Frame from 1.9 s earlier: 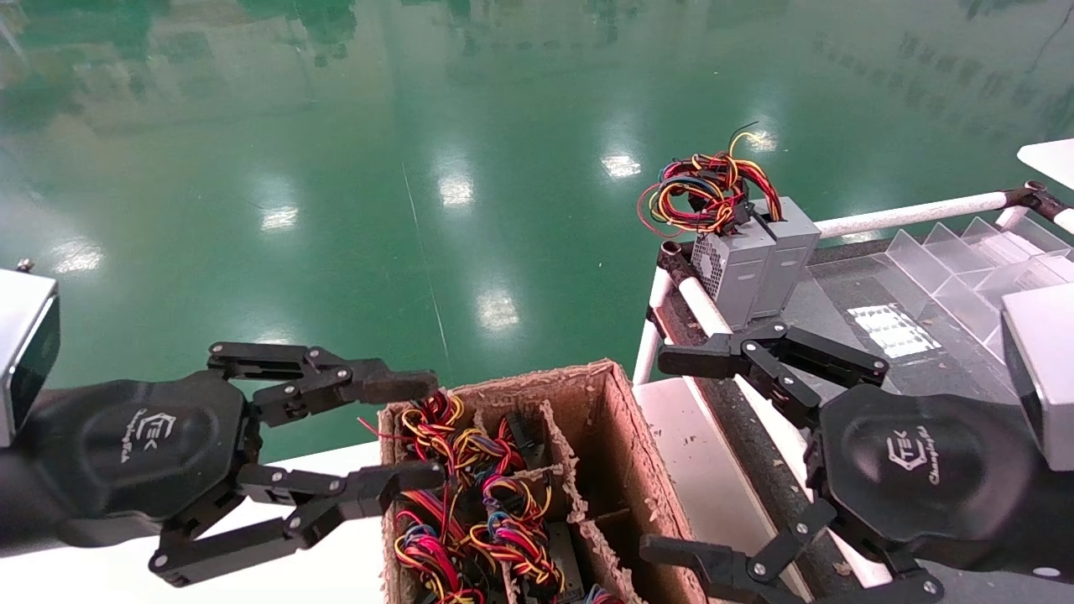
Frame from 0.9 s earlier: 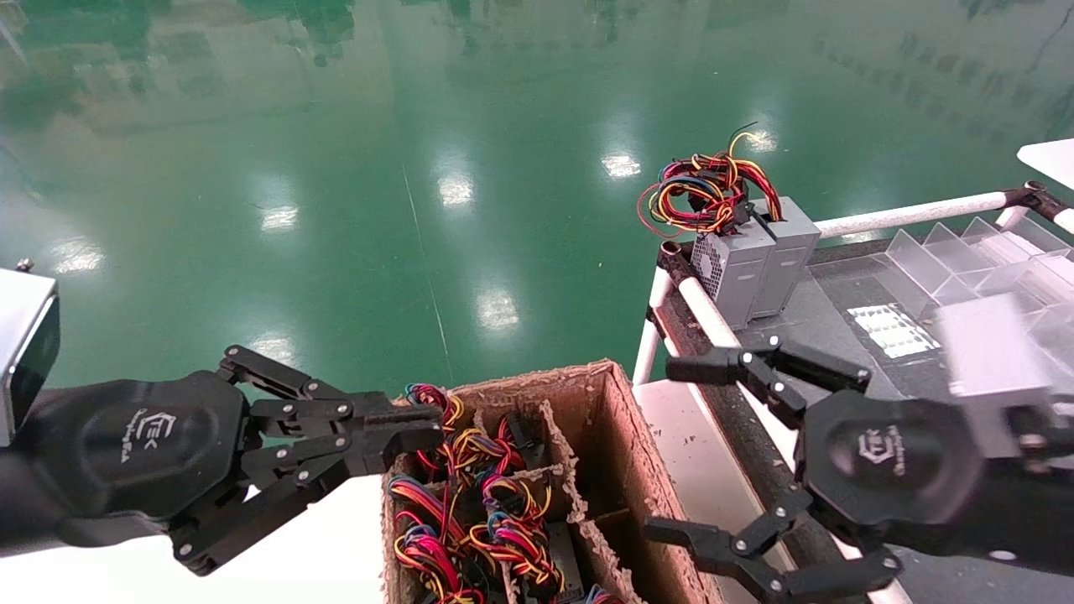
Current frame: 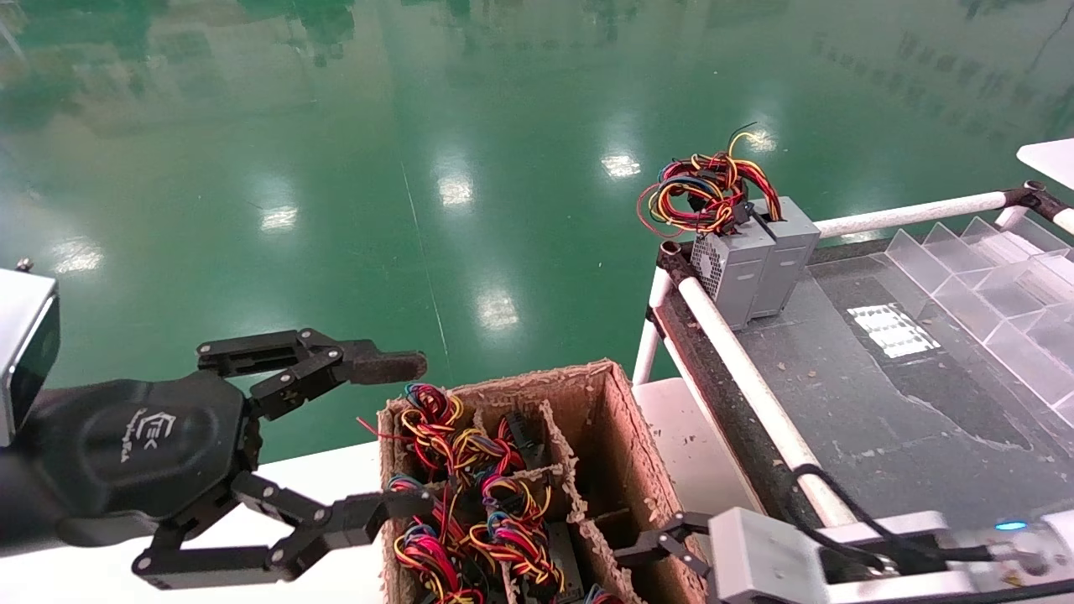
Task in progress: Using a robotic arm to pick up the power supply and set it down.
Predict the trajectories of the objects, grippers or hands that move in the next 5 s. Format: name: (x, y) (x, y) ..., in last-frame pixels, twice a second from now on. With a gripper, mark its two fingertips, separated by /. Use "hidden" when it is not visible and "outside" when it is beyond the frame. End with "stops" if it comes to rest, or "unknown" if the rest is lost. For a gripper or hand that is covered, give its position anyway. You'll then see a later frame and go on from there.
grey power supply with coloured cables: (597, 599) (597, 599) (597, 599) (597, 599) (597, 599) (597, 599) (597, 599) (597, 599) (597, 599) (597, 599) (626, 582)
robot's left gripper: (436, 486)/(431, 377) (420, 521)/(414, 354) (413, 532)/(408, 348) stops
robot's right gripper: outside/(633, 589) outside outside outside outside outside outside outside outside outside (655, 539)/(655, 527)

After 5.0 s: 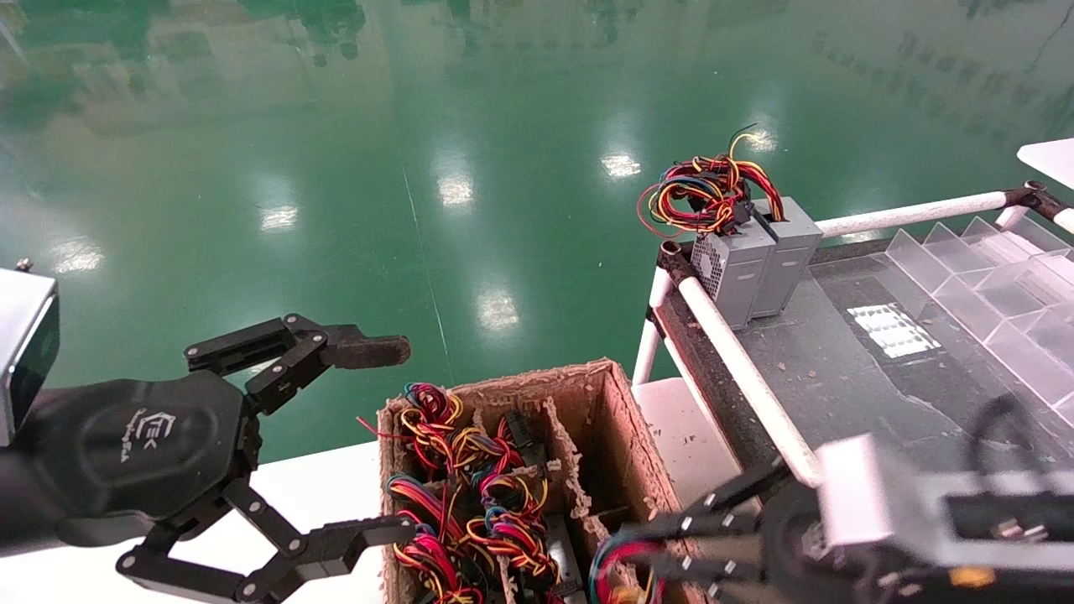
grey power supply with coloured cables: (626, 582) (686, 463) (747, 391) (807, 319) (853, 258) (839, 241) (825, 223) (823, 225) (824, 232) stops
robot's right gripper: (655, 539)/(655, 527) (785, 281)/(789, 270) (951, 138)/(958, 131) (978, 146)/(985, 140) (928, 124)/(934, 119) (887, 99)/(894, 94) (845, 97)/(851, 92) (827, 114)/(833, 109) (838, 125)/(854, 113) (859, 110)/(901, 82) (834, 117)/(893, 74)

